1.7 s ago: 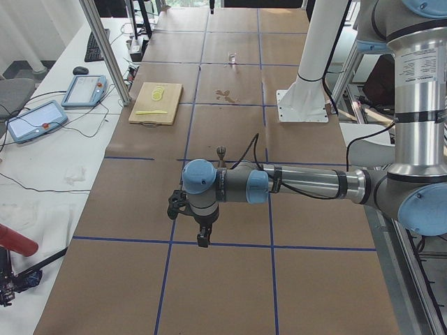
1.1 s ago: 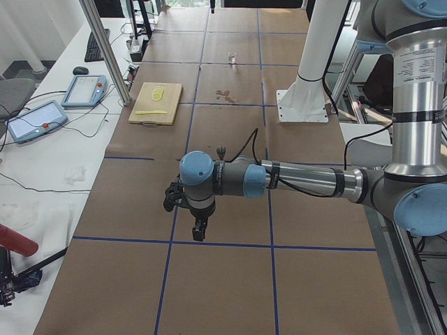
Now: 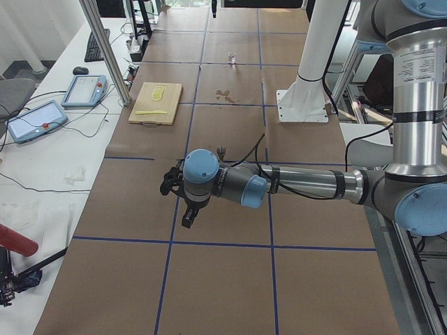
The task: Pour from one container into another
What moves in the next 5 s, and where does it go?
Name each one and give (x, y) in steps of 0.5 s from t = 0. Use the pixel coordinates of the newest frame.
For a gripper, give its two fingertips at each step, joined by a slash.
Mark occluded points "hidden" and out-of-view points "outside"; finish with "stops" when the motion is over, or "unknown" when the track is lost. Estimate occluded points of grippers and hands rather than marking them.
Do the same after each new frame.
robot's left gripper: (189, 221)/(200, 199) (188, 199)/(198, 178) (197, 170)/(205, 151) (210, 148)/(218, 131) (222, 150)/(226, 134) (229, 154)/(230, 138) (231, 160)/(232, 144) (231, 164)/(232, 149) (227, 166)/(228, 151) (224, 167)/(225, 153) (223, 169)/(224, 155)

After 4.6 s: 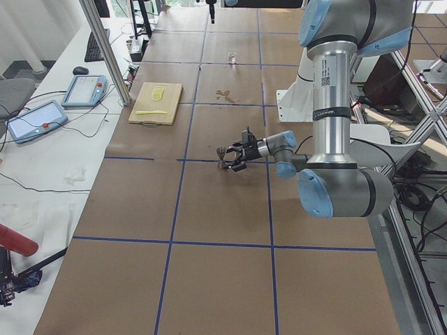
robot's left gripper: (224, 168)/(224, 153) (223, 169)/(223, 155) (221, 168)/(222, 154) (220, 169)/(220, 154) (219, 169)/(220, 155) (219, 169)/(220, 155) (219, 168)/(219, 156) (219, 167)/(220, 157) (219, 164)/(219, 160) (219, 162)/(219, 158) (219, 155)/(220, 152)

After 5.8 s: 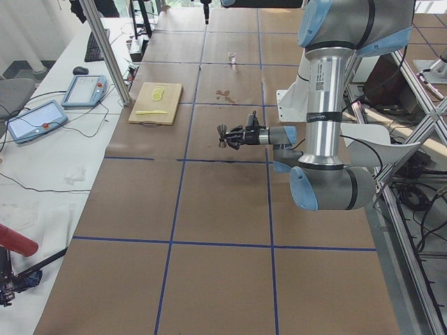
metal jigger: (222, 136) (223, 124) (224, 111) (225, 103) (224, 100) (223, 98) (223, 96) stops
robot's left gripper: (219, 139)/(221, 136) (220, 121)/(221, 118) (221, 111)/(223, 108) (222, 104)/(224, 102) (222, 102)/(223, 100) (221, 101)/(222, 99) (220, 100)/(222, 98) (220, 98)/(222, 96) stops
robot's right gripper: (208, 27)/(207, 22) (207, 29)/(207, 24) (209, 34)/(208, 29) (219, 39)/(219, 34) (228, 51)/(229, 45) (232, 55)/(234, 49) (235, 56)/(237, 50) (234, 57)/(236, 50) (233, 59)/(235, 52) (233, 61)/(234, 54) (233, 62)/(234, 55)

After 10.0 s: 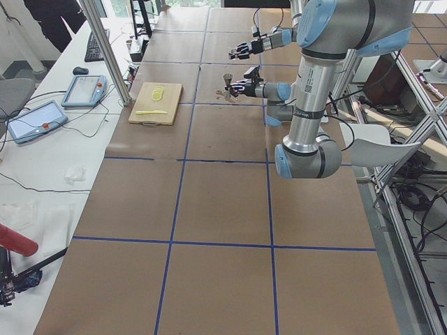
metal jigger: (228, 86) (233, 83) (238, 80) (240, 79) (242, 79) stops
small clear glass cup: (233, 54) (237, 53) (241, 53) stops
robot's left gripper: (226, 88)/(228, 87) (229, 86)/(231, 85) (236, 82)/(239, 81) (239, 81)/(243, 80) stops
robot's right gripper: (231, 59)/(230, 54) (236, 58)/(235, 54) (241, 59)/(239, 54) (242, 58)/(240, 53) (244, 59)/(242, 54) (245, 59)/(242, 53) (244, 58)/(242, 53) (243, 58)/(241, 52) (242, 59)/(239, 53) stops

